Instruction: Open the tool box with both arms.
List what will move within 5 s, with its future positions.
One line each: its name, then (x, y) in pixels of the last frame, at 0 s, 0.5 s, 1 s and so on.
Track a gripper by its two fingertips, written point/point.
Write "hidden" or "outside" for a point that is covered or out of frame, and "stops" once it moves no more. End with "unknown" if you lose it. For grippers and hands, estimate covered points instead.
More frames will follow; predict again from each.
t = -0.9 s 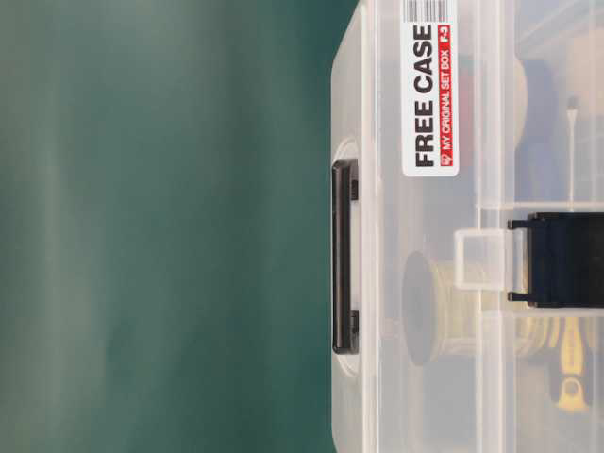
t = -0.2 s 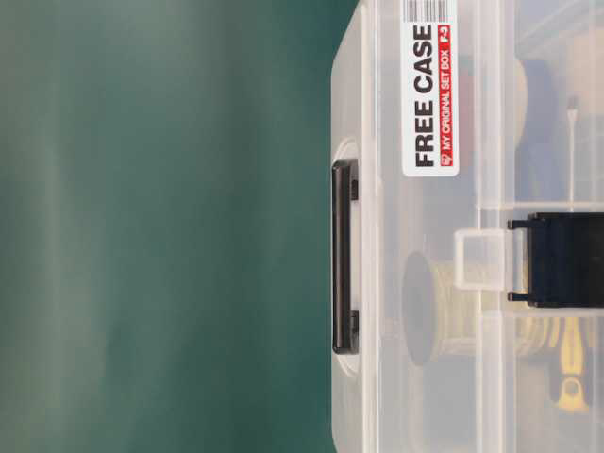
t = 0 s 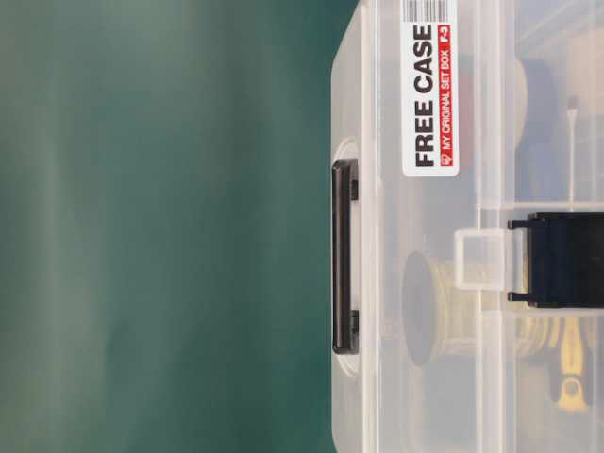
translucent plastic toolbox lid: (409, 257) (409, 257) (409, 260) (408, 259) (398, 258) (365, 255) (331, 252) (306, 250) (293, 251) (323, 252) (330, 252)
black robot gripper: outside outside outside outside outside outside outside (294, 18)/(286, 23) (270, 40)/(263, 43) (265, 34)/(259, 38) (260, 18)/(253, 23)

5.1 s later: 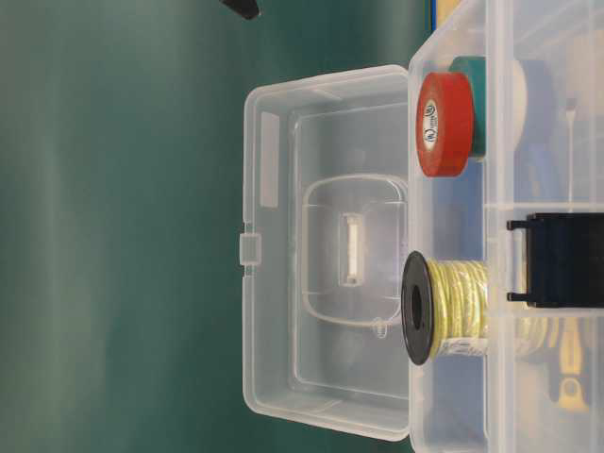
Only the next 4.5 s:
black robot gripper: (259, 14)/(251, 19) (263, 25)/(252, 32) (285, 4)/(265, 26) (298, 4)/(284, 15) outside outside outside outside outside outside

